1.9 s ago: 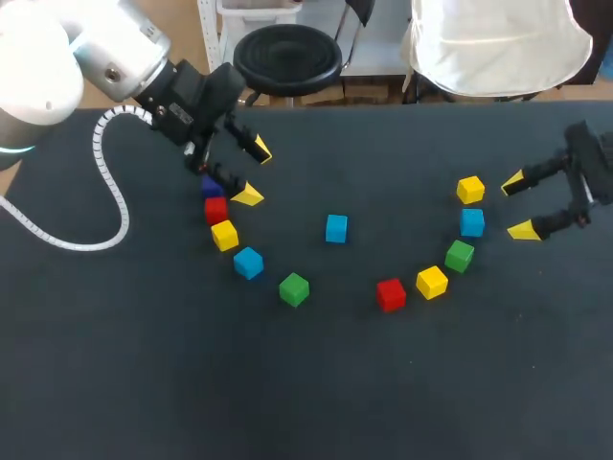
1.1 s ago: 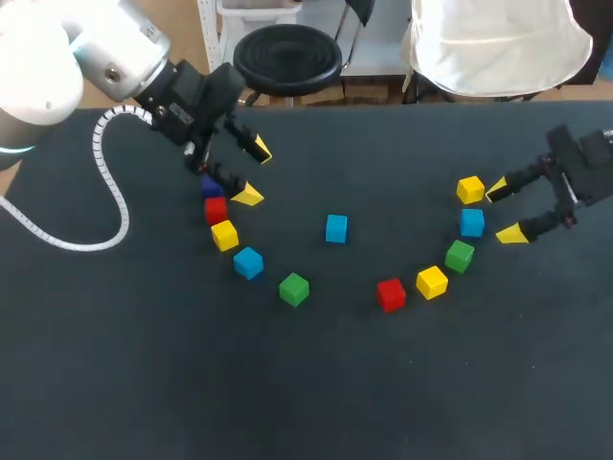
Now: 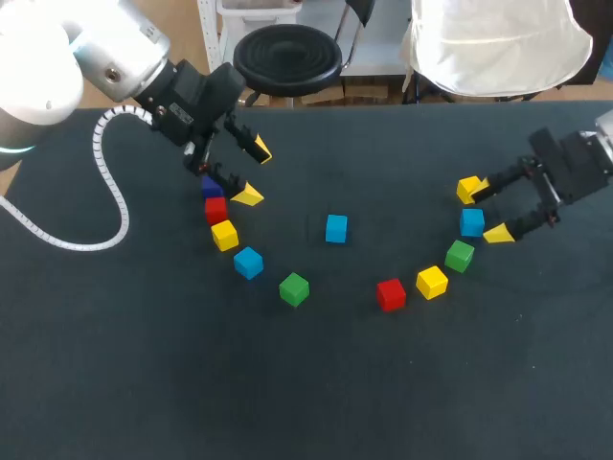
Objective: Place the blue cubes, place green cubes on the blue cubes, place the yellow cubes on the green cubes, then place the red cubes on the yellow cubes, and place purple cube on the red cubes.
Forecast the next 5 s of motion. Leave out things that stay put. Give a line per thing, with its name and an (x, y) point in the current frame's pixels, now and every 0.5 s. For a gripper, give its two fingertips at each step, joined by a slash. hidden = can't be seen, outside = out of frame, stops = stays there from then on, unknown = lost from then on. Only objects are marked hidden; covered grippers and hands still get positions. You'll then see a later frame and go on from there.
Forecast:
light blue cube: (472, 222) (472, 222) (470, 220) (464, 210) (447, 207) (431, 207) (421, 206) (417, 206) (395, 222) (381, 229) (373, 232)
robot's right gripper: (485, 237)/(472, 201) (481, 237)/(466, 202) (475, 224)/(470, 212) (471, 215)/(466, 202) (454, 213)/(449, 199) (425, 212)/(421, 199) (420, 211)/(417, 198) (420, 211)/(416, 198) (404, 222)/(400, 209) (379, 227)/(375, 213) (373, 234)/(370, 222)

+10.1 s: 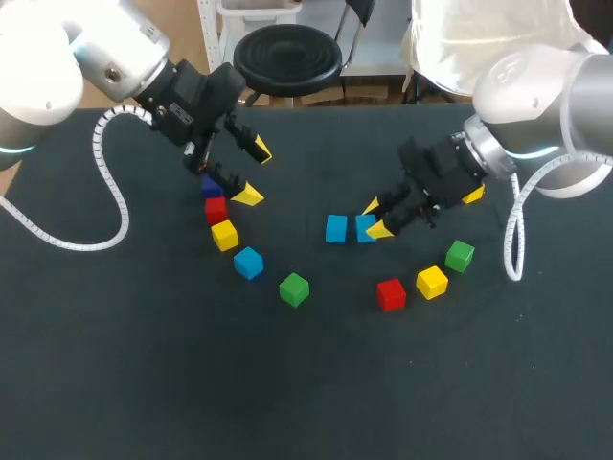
robot's left gripper: (266, 161)/(258, 199) (266, 161)/(258, 199) (266, 161)/(258, 199) (266, 161)/(258, 199) (266, 161)/(258, 199) (266, 161)/(258, 199) (270, 163)/(266, 200) (290, 190)/(286, 229) (291, 189)/(287, 227) (291, 189)/(287, 227) (302, 190)/(297, 229)
robot's right gripper: (369, 233)/(366, 220) (369, 233)/(366, 221) (368, 233)/(365, 220) (373, 241)/(365, 206) (408, 230)/(393, 189) (428, 233)/(411, 192) (428, 232)/(411, 191) (428, 232)/(411, 191) (428, 232)/(411, 191) (425, 224)/(409, 184) (423, 219)/(406, 179)

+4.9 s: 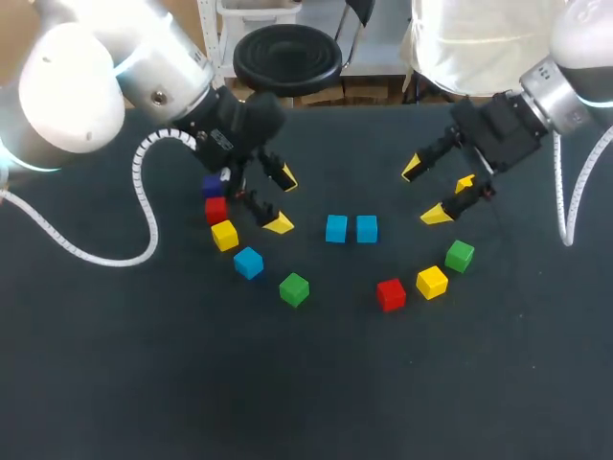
robot's left gripper: (293, 189)/(289, 227) (333, 208)/(328, 247) (333, 201)/(329, 236) (333, 198)/(329, 232) (335, 190)/(337, 229) (327, 196)/(329, 235) (328, 197)/(330, 235) (328, 201)/(331, 239) (331, 206)/(333, 239) (333, 217)/(335, 230) (334, 229)/(338, 243)

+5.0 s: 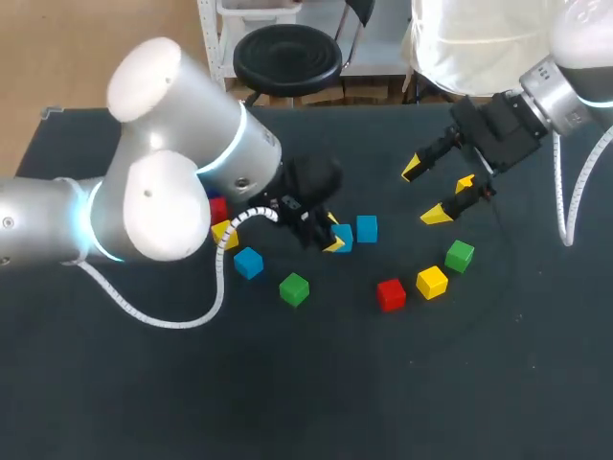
light blue cube: (342, 239) (335, 226) stops
robot's left gripper: (334, 229)/(338, 243) (329, 218)/(332, 232) (331, 223)/(334, 236) (330, 221)/(333, 234) (330, 221)/(333, 235) (332, 219)/(335, 233) (331, 222)/(333, 235) (332, 220)/(334, 234) (331, 222)/(333, 235) (330, 220)/(334, 241) (327, 198)/(334, 238)

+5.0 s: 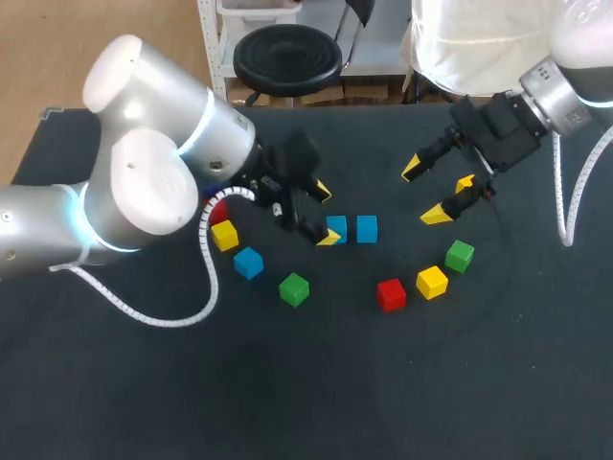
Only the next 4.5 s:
robot's left gripper: (327, 198)/(334, 238) (308, 183)/(316, 225) (299, 188)/(299, 233) (287, 188)/(286, 234) (287, 189)/(286, 234) (281, 221)/(272, 268) (257, 224)/(235, 273) (256, 223)/(234, 272) (255, 234)/(227, 281) (269, 240)/(239, 284)

